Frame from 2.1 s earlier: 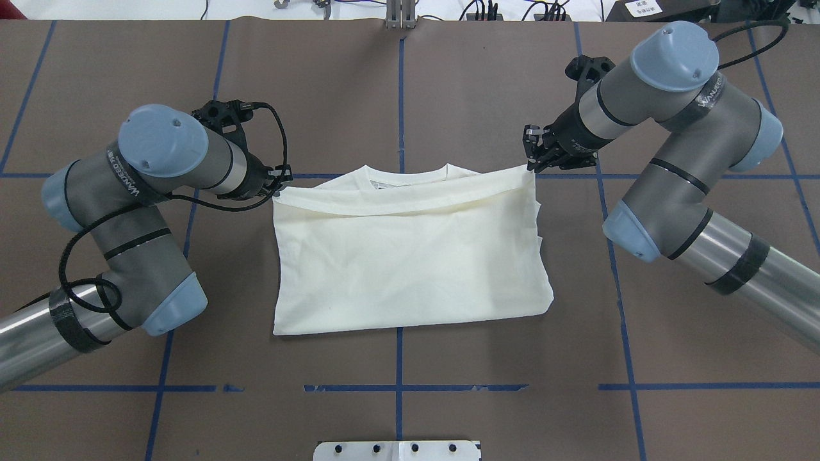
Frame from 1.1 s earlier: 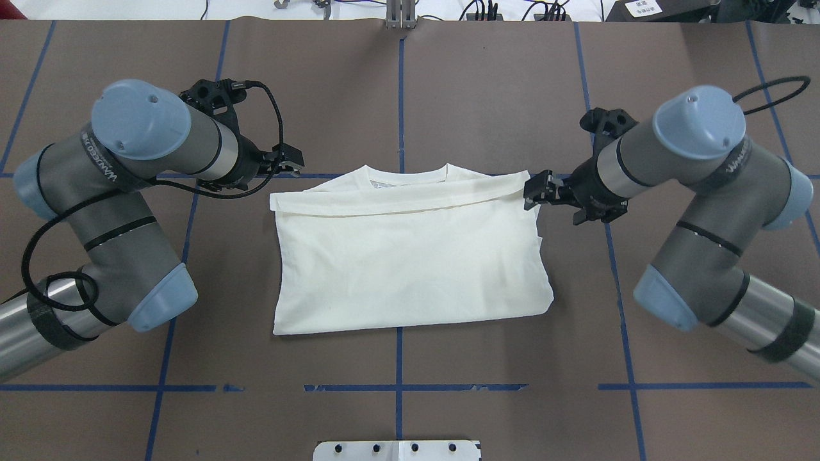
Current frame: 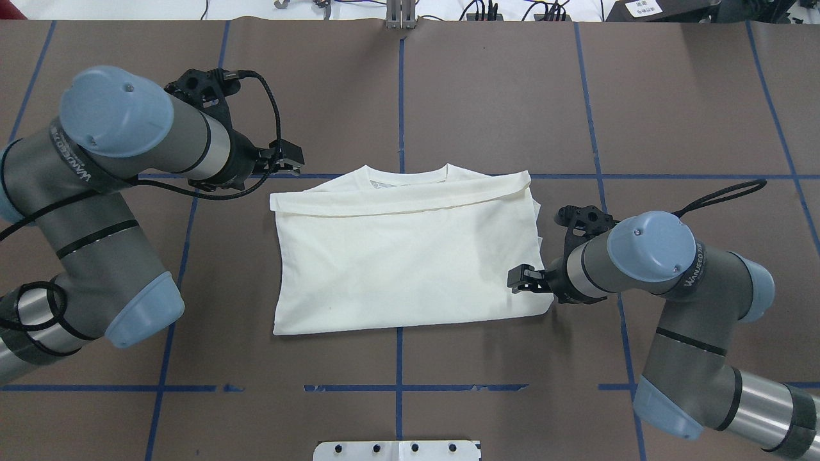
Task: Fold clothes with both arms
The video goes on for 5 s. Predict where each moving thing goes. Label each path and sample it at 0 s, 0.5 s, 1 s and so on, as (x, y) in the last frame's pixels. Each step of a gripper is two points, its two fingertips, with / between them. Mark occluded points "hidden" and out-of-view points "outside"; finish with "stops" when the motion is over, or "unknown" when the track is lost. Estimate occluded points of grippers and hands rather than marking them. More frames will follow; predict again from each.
cream T-shirt: (410, 252) (410, 252) (410, 252) (410, 252) (410, 253) (413, 261) (424, 273) stops
robot's right gripper: (515, 288)/(558, 297) (530, 294)/(550, 298) (539, 297)/(556, 300) (544, 299)/(544, 299) (544, 300)/(544, 300) (552, 330)/(553, 330) (581, 396)/(581, 396) outside (574, 433)/(576, 433) (532, 366)/(575, 373) (517, 341)/(565, 350)

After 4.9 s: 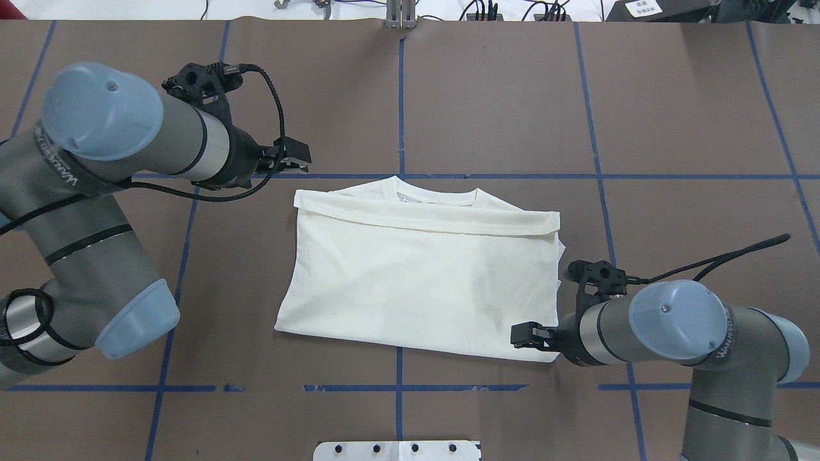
cream T-shirt: (424, 273) (424, 273) (424, 273) (427, 275) (432, 279) (454, 310) (475, 344) (484, 360) stops
robot's left gripper: (252, 180)/(303, 167) (253, 180)/(304, 167) (252, 180)/(304, 167) (252, 180)/(304, 167) (253, 180)/(304, 167) (250, 180)/(302, 167) (250, 182)/(301, 169) (274, 239)/(324, 222) (304, 351)/(351, 325) (305, 358)/(347, 334) (314, 352)/(340, 337)
robot's right gripper: (518, 342)/(566, 352) (520, 339)/(568, 348) (524, 340)/(568, 348) (535, 344)/(551, 348) (550, 350)/(551, 350) (574, 422)/(576, 422) outside (537, 403)/(580, 419) (539, 295)/(586, 320) (539, 266)/(585, 292) (540, 260)/(585, 287)

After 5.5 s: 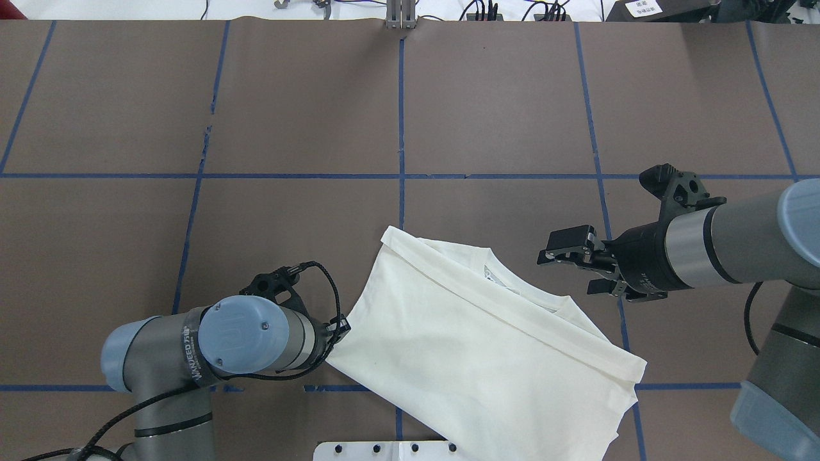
cream T-shirt: (484, 360) (484, 356) (479, 347) (455, 319) (423, 282) (402, 252) (392, 237) stops
robot's left gripper: (319, 349)/(334, 340) (327, 342)/(327, 341) (329, 298)/(330, 297) (327, 232)/(327, 232) (309, 166)/(310, 166) (333, 116)/(334, 116) (338, 102)/(338, 102) (306, 92)/(322, 83) (279, 111)/(313, 96) (249, 142)/(293, 126) (243, 156)/(290, 138)
robot's right gripper: (540, 260)/(586, 287) (541, 259)/(587, 286) (542, 259)/(588, 285) (544, 257)/(590, 284) (545, 255)/(590, 282) (545, 254)/(590, 281) (546, 253)/(591, 280) (545, 249)/(590, 275) (526, 258)/(575, 277) (452, 284)/(504, 288) (420, 308)/(470, 305)

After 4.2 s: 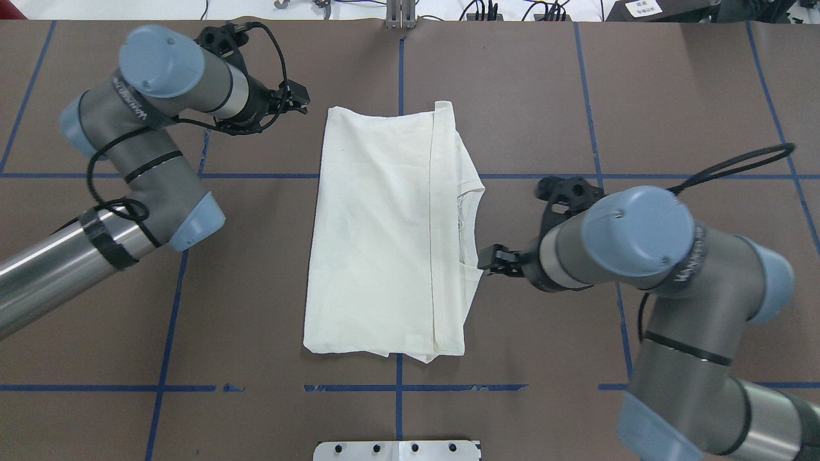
robot's left gripper: (262, 126)/(304, 109) (246, 149)/(292, 132) (242, 158)/(290, 141) (243, 160)/(291, 143) (244, 160)/(291, 143) (245, 161)/(292, 143) (250, 165)/(297, 148) (256, 170)/(303, 153) stops
robot's right gripper: (494, 268)/(546, 280) (431, 294)/(483, 293) (423, 316)/(472, 313) (429, 327)/(478, 324) (432, 330)/(481, 326) (441, 331)/(490, 327) (453, 325)/(502, 320) (476, 312)/(525, 308) (492, 296)/(543, 290) (454, 283)/(504, 273) (439, 278)/(486, 266)

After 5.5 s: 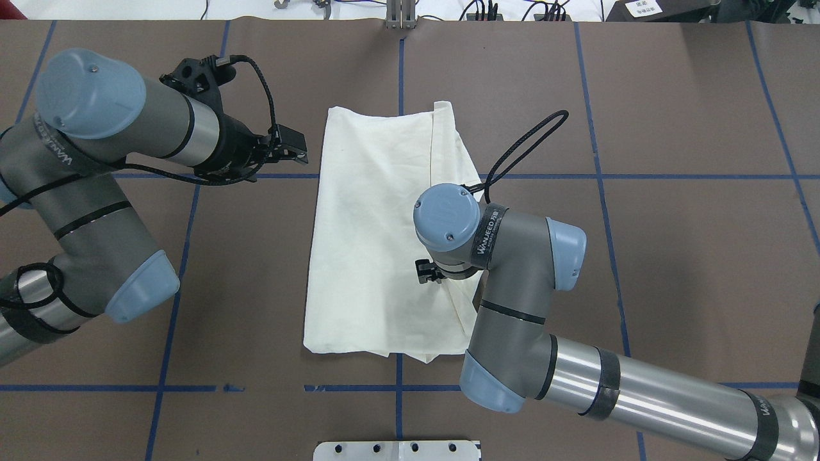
robot's left gripper: (257, 175)/(304, 159) (258, 174)/(305, 159) (259, 174)/(306, 158) (262, 172)/(309, 156) (261, 173)/(308, 157) (261, 173)/(308, 157) (264, 174)/(311, 158) (269, 174)/(317, 158) (291, 214)/(336, 192) (301, 305)/(343, 276) (294, 336)/(334, 309)
robot's right gripper: (441, 278)/(487, 267) (450, 274)/(496, 263) (463, 266)/(509, 256) (478, 253)/(524, 242) (452, 231)/(498, 220) (449, 215)/(493, 204) (468, 207)/(511, 195) (511, 181)/(554, 166) (483, 164)/(530, 151) (467, 186)/(519, 181) (454, 204)/(508, 203)

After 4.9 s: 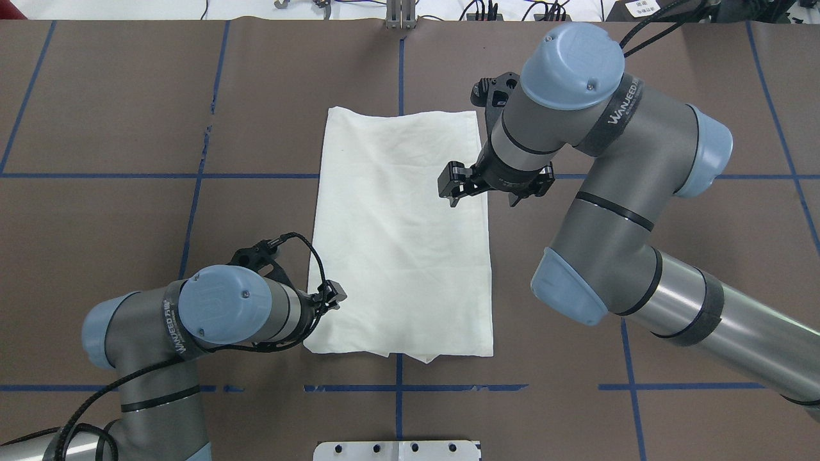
robot's left gripper: (294, 332)/(334, 304) (295, 345)/(333, 320) (296, 349)/(330, 327) (299, 347)/(327, 329) (301, 346)/(324, 331) (302, 346)/(324, 332) (313, 340)/(316, 339) (317, 341)/(318, 340) (322, 346)/(324, 345) (325, 348)/(326, 347) (330, 348)/(331, 347)
robot's right gripper: (454, 202)/(508, 201) (457, 206)/(510, 205) (458, 206)/(511, 205) (458, 206)/(511, 205) (459, 206)/(512, 205) (460, 207)/(514, 206) (462, 208)/(515, 206) (462, 216)/(515, 217) (439, 274)/(491, 288) (439, 325)/(483, 350) (449, 335)/(492, 361)

